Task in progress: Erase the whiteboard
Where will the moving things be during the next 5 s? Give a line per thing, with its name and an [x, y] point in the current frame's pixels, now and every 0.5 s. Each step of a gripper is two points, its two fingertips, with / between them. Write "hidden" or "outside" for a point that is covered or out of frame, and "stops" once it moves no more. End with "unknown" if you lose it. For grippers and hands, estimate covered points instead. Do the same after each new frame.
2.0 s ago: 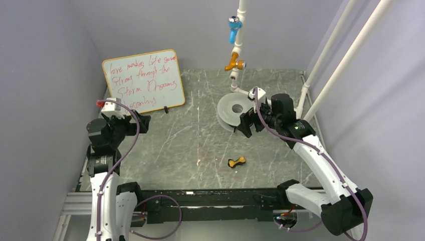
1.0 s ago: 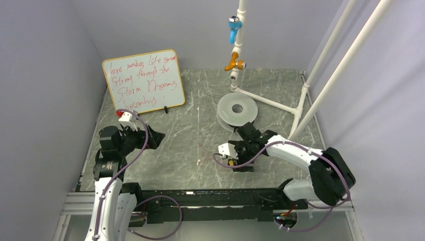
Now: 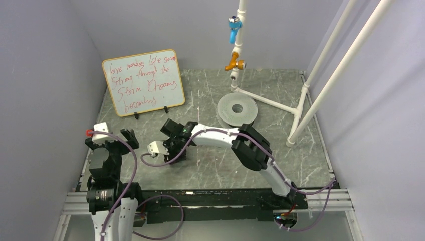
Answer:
yellow-framed whiteboard: [145, 83] [145, 83] [145, 83] [145, 83] [142, 83] [141, 86] [136, 92] [131, 93] [129, 87] [145, 89] [176, 102]
black wire easel stand: [148, 100] [148, 100] [148, 100] [148, 100] [144, 101] [141, 104] [141, 111] stops
robot's left gripper: [110, 135]/[132, 129] [112, 135]/[134, 130] [115, 134]/[137, 130] [116, 134]/[137, 130] [116, 134]/[137, 130] [116, 134]/[138, 130] [117, 133]/[138, 130] [117, 133]/[139, 130] [115, 132]/[137, 130] [115, 131]/[138, 130] [121, 128]/[144, 131]
robot's right gripper: [176, 162]/[173, 152] [186, 115]/[191, 103] [175, 90]/[187, 84] [171, 90]/[180, 87] [171, 91]/[171, 91] [170, 92]/[170, 92] [166, 96]/[166, 96] [160, 93]/[160, 93] [155, 88]/[156, 88] [159, 76]/[159, 76] [189, 65]/[189, 64]

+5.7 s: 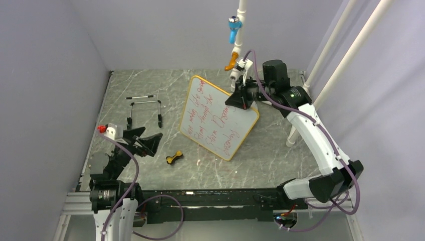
yellow-framed whiteboard: [217, 118] [218, 99] [208, 97] [210, 117] stops
robot's left gripper: [145, 127]/[161, 132] [166, 137]/[176, 137] [173, 136]/[184, 134] [165, 127]/[179, 129] [162, 107]/[176, 124] [169, 106]/[176, 124] [187, 89]/[189, 108] [190, 104]/[190, 104] [194, 105]/[194, 105] [199, 102]/[199, 102] [198, 100]/[198, 100]
robot's right gripper: [225, 102]/[226, 102] [228, 86]/[229, 86] [221, 86]/[221, 86] [228, 108]/[228, 107] [233, 117]/[233, 117] [241, 133]/[242, 132] [240, 131]/[240, 131] [242, 126]/[242, 125] [241, 137]/[244, 125] [240, 126]/[242, 115] [240, 113]/[241, 112]

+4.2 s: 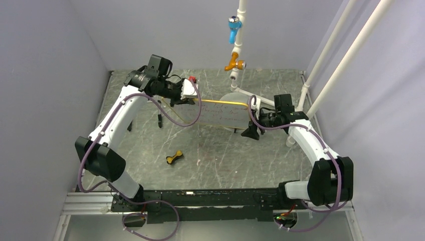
yellow-framed whiteboard: [209, 114] [211, 111] [211, 116] [211, 120] [211, 122] stops
yellow and black bone-shaped eraser: [175, 158] [175, 158] [175, 158] [175, 158] [175, 158] [174, 158] [174, 157] [172, 158] [169, 142] [168, 120] [170, 108]
robot's left gripper: [195, 102]/[195, 102] [199, 102]/[199, 102] [197, 101]/[197, 101] [169, 87]/[180, 106] [166, 130]/[181, 134] [169, 153]/[181, 157] [172, 155]/[178, 157] [172, 158]/[177, 159] [173, 151]/[173, 151] [176, 114]/[176, 114] [174, 99]/[174, 99]
robot's right gripper: [241, 134]/[243, 123] [240, 122]/[241, 114] [239, 113]/[240, 113] [236, 124]/[236, 123] [238, 125]/[238, 124] [239, 125]/[239, 124] [242, 125]/[242, 124] [242, 125]/[242, 124] [242, 126]/[242, 125] [239, 128]/[239, 127] [239, 128]/[239, 128]

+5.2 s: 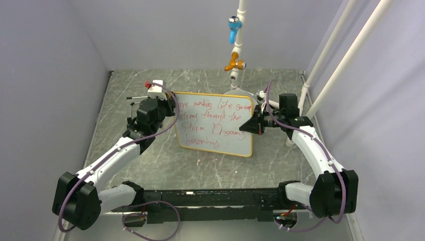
yellow and black bone-shaped eraser: [171, 103] [179, 103] [174, 95] [177, 98] [178, 102] [175, 106] [180, 107] stops
robot's left gripper: [173, 99]/[173, 99] [181, 102]/[181, 102] [177, 94]/[177, 94] [178, 96]/[178, 96] [184, 106]/[184, 106] [175, 101]/[175, 101] [181, 106]/[181, 106] [180, 102]/[180, 102] [184, 102]/[184, 102] stops

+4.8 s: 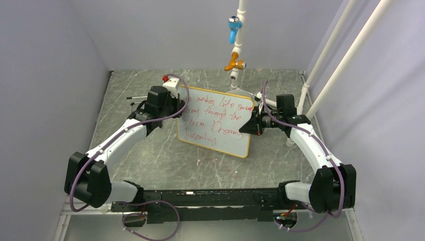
robot's left gripper: [181, 108]/[181, 108] [186, 105]/[186, 105] [184, 100]/[184, 100] [184, 110]/[184, 110] [188, 106]/[188, 106] [187, 104]/[187, 104] [187, 103]/[187, 103] [184, 97]/[184, 97] [184, 118]/[184, 118] [176, 103]/[176, 103] [178, 111]/[178, 111]

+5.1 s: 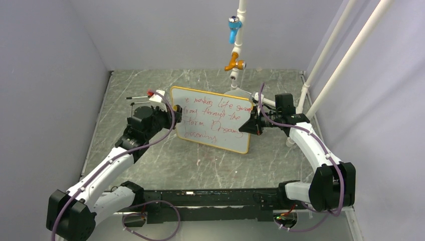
yellow and black bone-shaped eraser: [178, 113] [180, 110] [180, 106] [179, 104] [179, 100] [181, 103] [182, 95] [182, 97] [187, 101] [185, 102] [179, 104]
robot's left gripper: [180, 113]/[180, 113] [182, 111]/[182, 111] [181, 105]/[181, 105] [182, 104]/[182, 104] [181, 98]/[181, 98] [185, 106]/[185, 106] [184, 94]/[184, 94] [189, 103]/[189, 103] [188, 101]/[188, 101] [184, 100]/[184, 100] [189, 105]/[189, 105]

